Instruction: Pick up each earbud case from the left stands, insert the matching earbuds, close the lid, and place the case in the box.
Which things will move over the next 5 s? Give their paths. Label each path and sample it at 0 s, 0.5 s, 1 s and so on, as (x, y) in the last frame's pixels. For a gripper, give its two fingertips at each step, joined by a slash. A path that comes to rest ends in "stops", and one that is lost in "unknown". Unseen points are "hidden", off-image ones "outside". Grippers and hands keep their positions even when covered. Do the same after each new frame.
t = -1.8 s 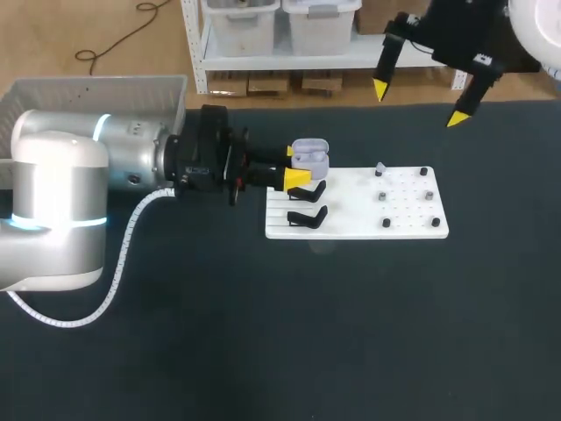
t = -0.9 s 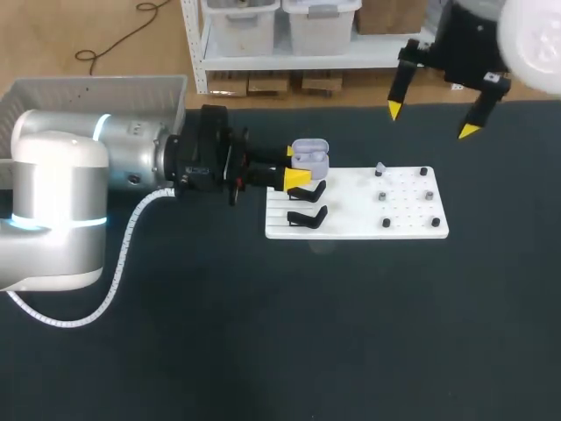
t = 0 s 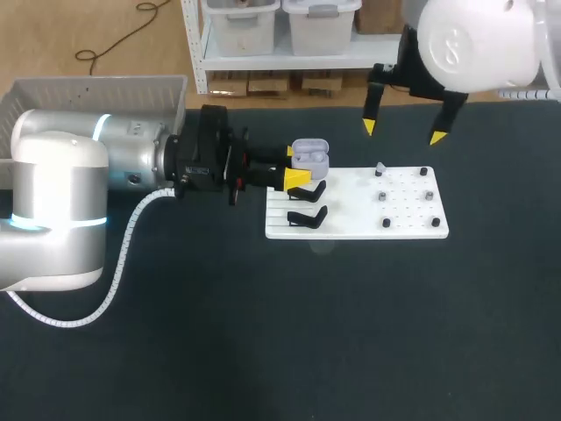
robot's right gripper: (375, 133)/(429, 143) (375, 133)/(430, 142) (365, 141)/(417, 148) (372, 152)/(412, 160) (372, 158)/(396, 165) (371, 164)/(393, 172) (374, 165)/(394, 173) (374, 168)/(391, 174) (376, 167)/(389, 172) stops

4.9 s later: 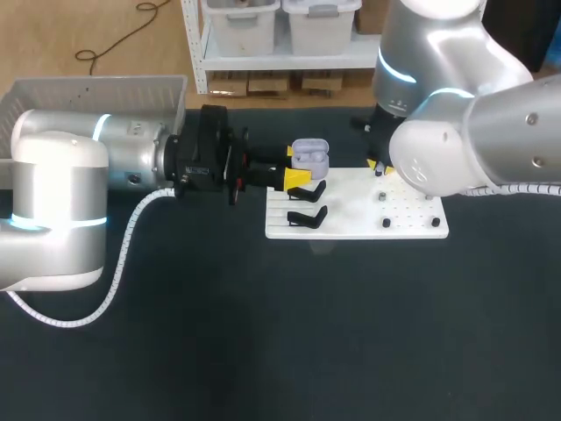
lavender earbud: (380, 168) (387, 152) (400, 137) (388, 117) (382, 107) (379, 100) (361, 99) (334, 111) (310, 129) (303, 139) (306, 144)
robot's right gripper: (377, 169)/(386, 172) (379, 159)/(388, 161) (397, 137)/(407, 139) (386, 117)/(396, 117) (375, 108)/(385, 108) (374, 106)/(383, 106) (357, 97)/(367, 96) (328, 117)/(340, 116) (302, 133)/(313, 132) (297, 142)/(308, 140) (299, 144)/(310, 143)

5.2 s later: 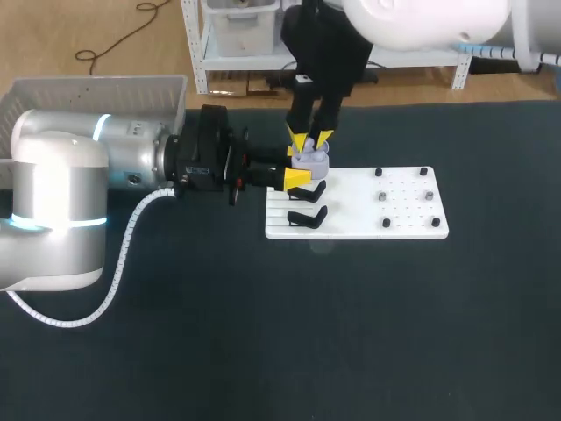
lavender earbud case: (310, 160) (310, 160) (310, 160) (310, 160) (310, 160) (311, 160) (311, 160) (311, 160) (311, 160) (299, 148) (286, 137)
lavender earbud: (307, 146) (305, 150) (305, 151) (306, 152) (305, 152) (304, 155) (303, 157) (303, 157) (303, 157) hidden hidden
robot's right gripper: (302, 148)/(312, 147) (298, 152)/(309, 151) (300, 154)/(310, 153) (300, 153)/(310, 151) (298, 152)/(309, 150) (298, 154)/(308, 152) (272, 149)/(318, 142) (302, 110)/(364, 107) (317, 134)/(376, 133) (308, 148)/(369, 148) (300, 106)/(369, 97)

